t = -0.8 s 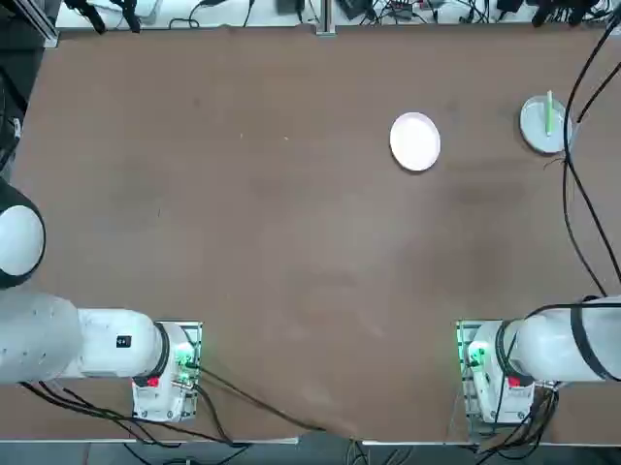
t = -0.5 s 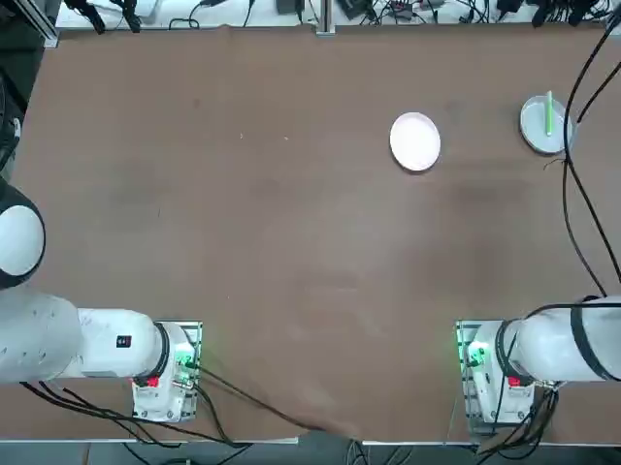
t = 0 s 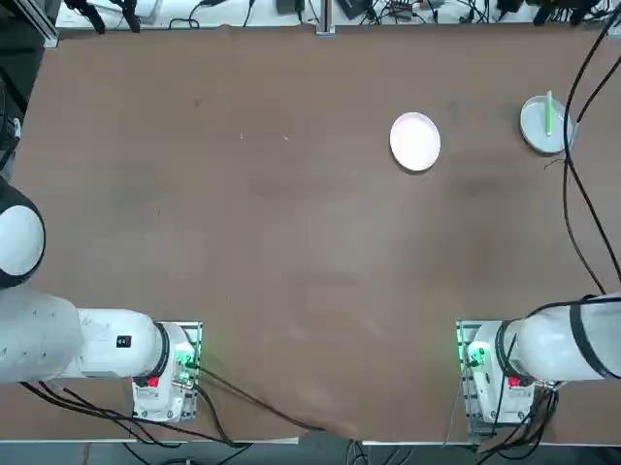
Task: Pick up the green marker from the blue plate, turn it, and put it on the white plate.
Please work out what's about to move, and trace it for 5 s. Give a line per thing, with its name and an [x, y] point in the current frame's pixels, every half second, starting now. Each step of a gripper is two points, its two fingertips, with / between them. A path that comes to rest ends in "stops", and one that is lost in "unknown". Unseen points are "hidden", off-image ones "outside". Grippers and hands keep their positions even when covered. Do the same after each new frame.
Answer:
green marker: [549, 113] [549, 113] [549, 113] [549, 113] [549, 113] [549, 113] [549, 113] [550, 109] [531, 88] [500, 72] [455, 84]
right gripper: [537, 25]/[573, 24] [559, 45]/[592, 46] [555, 71]/[585, 74] [550, 98]/[577, 101] [545, 108]/[569, 112] [541, 111]/[563, 116] [541, 115]/[557, 119] [544, 110]/[554, 114] [525, 89]/[535, 93] [493, 72]/[503, 77] [450, 83]/[458, 90]

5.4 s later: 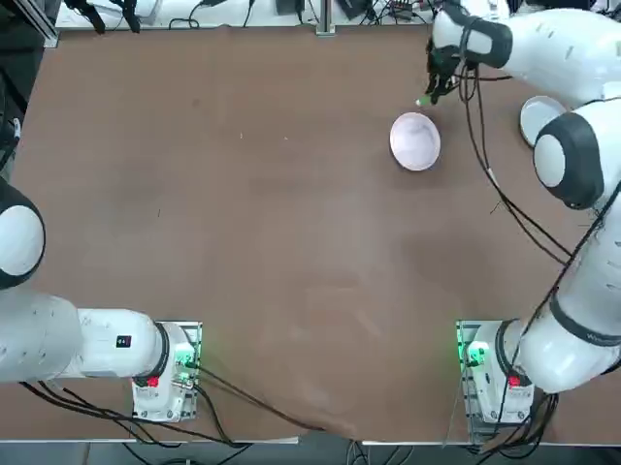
green marker: [431, 96] [424, 111] [416, 127] [413, 139] stops
right gripper: [428, 94]/[434, 103] [421, 110]/[425, 119] [414, 126]/[417, 135] [412, 136]/[415, 145] [411, 128]/[418, 146] [426, 97]/[439, 120] [455, 63]/[476, 81] [486, 38]/[514, 49] [502, 25]/[533, 33] outside outside

